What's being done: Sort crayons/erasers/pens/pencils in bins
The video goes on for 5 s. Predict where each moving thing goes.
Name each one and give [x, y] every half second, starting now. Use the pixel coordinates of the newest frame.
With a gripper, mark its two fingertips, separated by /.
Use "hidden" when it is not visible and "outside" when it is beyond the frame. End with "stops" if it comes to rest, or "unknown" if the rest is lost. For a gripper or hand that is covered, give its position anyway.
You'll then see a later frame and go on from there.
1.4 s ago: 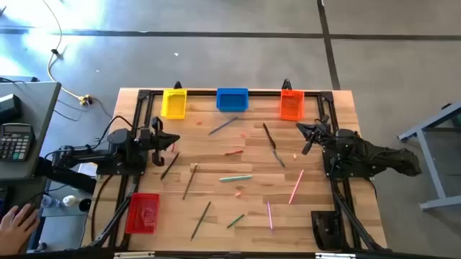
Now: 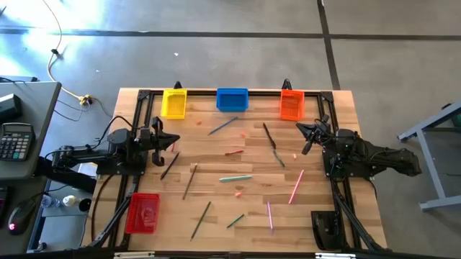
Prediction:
robot's right gripper: [296, 124]/[296, 124] [296, 124]/[296, 124] [305, 115]/[305, 115] [297, 122]/[297, 122] [305, 112]/[305, 112] [290, 120]/[290, 120] [277, 123]/[277, 123] [273, 131]/[273, 131] [270, 138]/[270, 138] [268, 137]/[273, 135] [269, 135]/[271, 134]

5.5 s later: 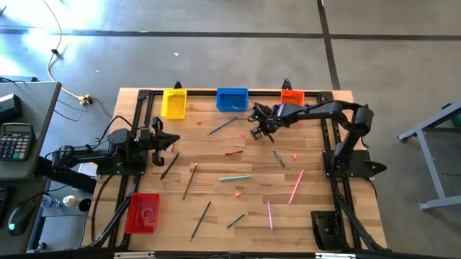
black pen: [267, 130] [280, 107] [287, 101] [287, 103] stops
robot's right gripper: [264, 130]/[265, 130] [278, 106]/[279, 106] [285, 99]/[286, 99] [286, 106]/[287, 106] [284, 105]/[285, 104] [283, 104]/[287, 102] [262, 101]/[262, 101] [239, 131]/[239, 131] [237, 149]/[237, 149] [237, 152]/[237, 152] [242, 167]/[242, 167]

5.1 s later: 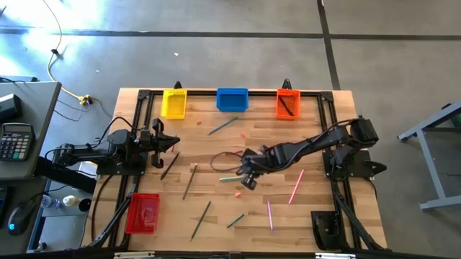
robot's right gripper: [249, 169]/[249, 169] [275, 167]/[275, 167] [277, 160]/[279, 159] [278, 159]/[282, 156] [278, 159]/[278, 158] [271, 155]/[271, 155] [256, 143]/[257, 142] [245, 122]/[245, 122] [236, 99]/[236, 99] [235, 95]/[236, 95] [236, 95]/[236, 95]

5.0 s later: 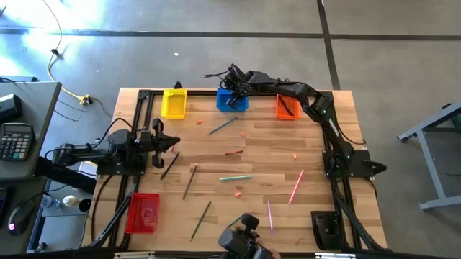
robot's left gripper: [180, 140]/[180, 140] [180, 140]/[180, 140] [180, 140]/[180, 140] [180, 140]/[180, 140] [180, 140]/[180, 140] [180, 140]/[180, 140] [180, 140]/[180, 140] [183, 133]/[183, 134] [195, 132]/[195, 132] [194, 147]/[194, 147] [193, 168]/[194, 169]
robot's right gripper: [236, 95]/[236, 95] [236, 96]/[237, 96] [236, 98]/[236, 98] [236, 102]/[236, 102] [235, 103]/[236, 102] [230, 96]/[230, 95] [223, 102]/[223, 102] [244, 105]/[244, 105] [252, 109]/[252, 109] [252, 110]/[252, 110] [254, 113]/[254, 113]

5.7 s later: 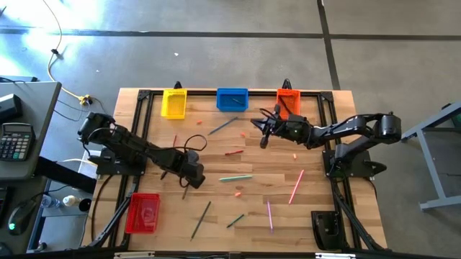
olive-brown pencil: [190, 181] [186, 175] [182, 163] [182, 116] [176, 95] [168, 100] stops
robot's left gripper: [189, 172]/[192, 175] [187, 174]/[188, 174] [189, 160]/[189, 160] [186, 106]/[186, 106] [178, 87]/[178, 87] [177, 90]/[177, 90] [185, 101]/[185, 101] [208, 136]/[208, 136] [210, 153]/[210, 153] [206, 156]/[206, 156] [206, 156]/[206, 156]
robot's right gripper: [251, 120]/[251, 120] [251, 120]/[251, 120] [251, 120]/[251, 120] [251, 121]/[251, 121] [251, 120]/[251, 120] [251, 120]/[251, 120] [251, 121]/[251, 121] [250, 121]/[250, 121] [249, 127]/[249, 127] [262, 150]/[262, 150] [293, 158]/[297, 156]

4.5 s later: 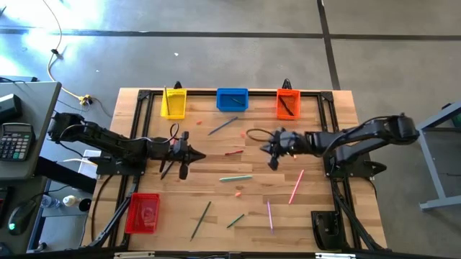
small orange eraser: [295, 156] hidden hidden hidden hidden [249, 152] [246, 153] [243, 154] [240, 155] [237, 154] [235, 154]
robot's left gripper: [206, 156]/[206, 156] [206, 156]/[206, 156] [206, 158]/[206, 158] [206, 158]/[206, 158] [206, 157]/[206, 157] [210, 150]/[211, 154] [222, 147]/[223, 153] [241, 151]/[241, 157] [242, 154]/[242, 157] [242, 154]/[242, 155] [229, 160]/[229, 160]
robot's right gripper: [262, 150]/[262, 150] [293, 158]/[297, 156] [295, 159]/[299, 157] [297, 157]/[297, 157] [276, 155]/[276, 155] [246, 152]/[246, 152] [242, 154]/[242, 154] [242, 155]/[242, 155] [242, 155]/[242, 155] [242, 157]/[242, 153] [243, 156]/[243, 149]

